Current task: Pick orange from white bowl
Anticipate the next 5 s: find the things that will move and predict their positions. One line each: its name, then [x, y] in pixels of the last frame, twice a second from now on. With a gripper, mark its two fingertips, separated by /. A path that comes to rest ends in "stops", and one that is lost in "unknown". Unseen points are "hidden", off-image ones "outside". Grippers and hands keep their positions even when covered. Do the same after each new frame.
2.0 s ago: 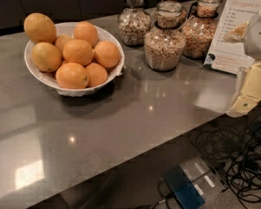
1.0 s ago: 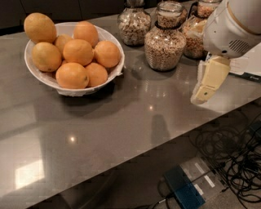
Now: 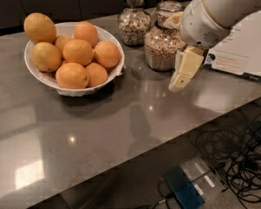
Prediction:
robot gripper: [172, 89]/[164, 24] [161, 84]/[155, 21] [150, 78]/[146, 17] [138, 71]/[137, 12] [134, 68]/[132, 10] [131, 68]/[130, 11] [128, 68]/[127, 12] [123, 66]/[122, 17] [119, 64]/[116, 22] [119, 66]/[116, 21] [119, 69]/[117, 20]

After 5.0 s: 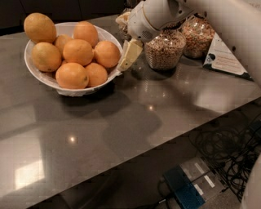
robot gripper: [119, 69]/[117, 20] [117, 67]/[114, 25] [115, 66]/[112, 29] [112, 65]/[109, 31] [109, 65]/[106, 33] [107, 66]/[104, 36] [107, 68]/[105, 38] [107, 69]/[106, 42] stops

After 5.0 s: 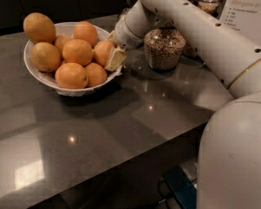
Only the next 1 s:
orange: [106, 54] [107, 44] [112, 31]
robot gripper: [107, 69]/[106, 43] [107, 60]/[106, 33] [113, 49]/[112, 18]

